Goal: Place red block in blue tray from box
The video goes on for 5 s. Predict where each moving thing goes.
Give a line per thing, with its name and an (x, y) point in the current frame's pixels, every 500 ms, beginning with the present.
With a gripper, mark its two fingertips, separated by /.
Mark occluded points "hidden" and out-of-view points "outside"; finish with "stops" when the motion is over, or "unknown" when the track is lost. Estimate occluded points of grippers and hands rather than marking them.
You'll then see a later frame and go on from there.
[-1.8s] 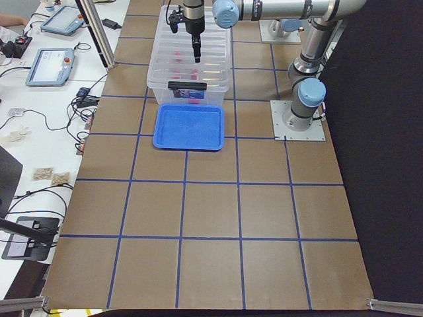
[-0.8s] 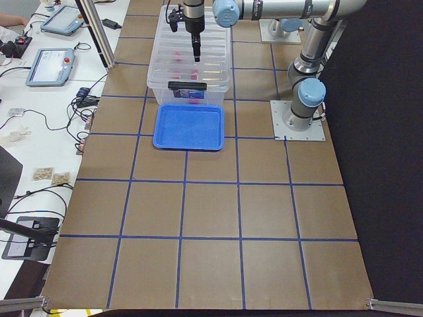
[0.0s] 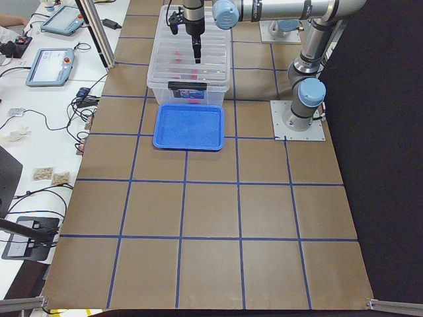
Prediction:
clear ribbed plastic lid: (192, 43) (192, 43) (192, 39) (192, 34) (193, 30) (193, 24) (193, 19) (194, 16) (194, 14) stops
robot's left gripper: (198, 64)/(198, 51) (198, 64)/(197, 51) (196, 65)/(195, 52) (192, 63)/(192, 50) (195, 59)/(194, 46) (198, 58)/(197, 45) (197, 60)/(196, 47) (194, 62)/(194, 50) (195, 68)/(195, 55) (198, 74)/(199, 61) (201, 81)/(202, 68)
robot's right gripper: (196, 9)/(197, 1) (196, 12)/(197, 4) (196, 11)/(197, 2) (196, 8)/outside (196, 3)/outside outside outside outside outside outside outside

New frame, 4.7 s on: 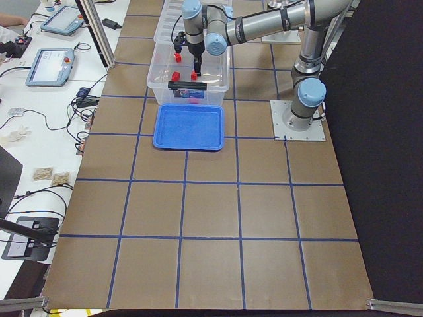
red block: hidden hidden hidden hidden hidden hidden hidden hidden (179, 68) (173, 71) (177, 88)
robot's left gripper: (200, 76)/(201, 63) (202, 84)/(203, 72) (201, 88)/(202, 76) (200, 91)/(201, 80) (200, 94)/(201, 83) (200, 95)/(201, 85) (199, 92)/(199, 88) (190, 83)/(190, 79) (185, 66)/(184, 63) (180, 71)/(180, 67) (185, 104)/(185, 99)

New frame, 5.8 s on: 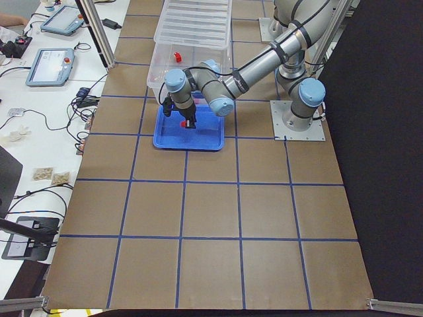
robot's left gripper: (195, 128)/(195, 124) (195, 132)/(195, 128) (193, 136)/(195, 122) (186, 122)/(187, 106) (187, 84)/(188, 68) (195, 65)/(197, 50) (200, 58)/(202, 45) (203, 56)/(206, 43) stops

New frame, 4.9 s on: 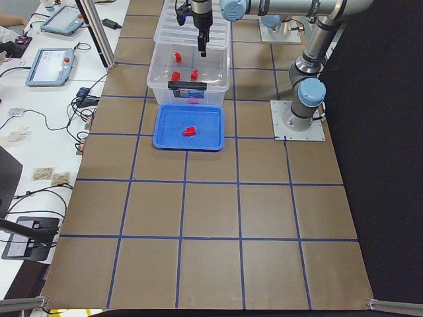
clear ribbed plastic lid: (194, 12) (194, 13) (194, 13) (194, 14) (194, 17) (193, 21) (193, 25) (193, 31) (192, 38) (192, 43) (192, 43)
robot's right gripper: outside outside outside outside outside outside outside (197, 0)/outside (196, 6)/outside (195, 7)/outside outside

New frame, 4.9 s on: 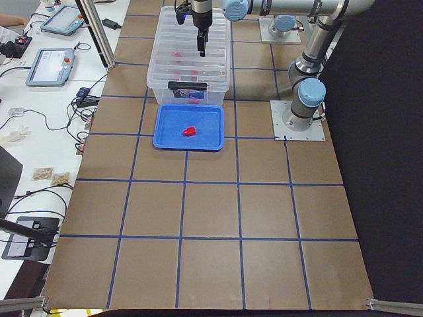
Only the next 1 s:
robot's right gripper: (193, 1)/outside outside outside

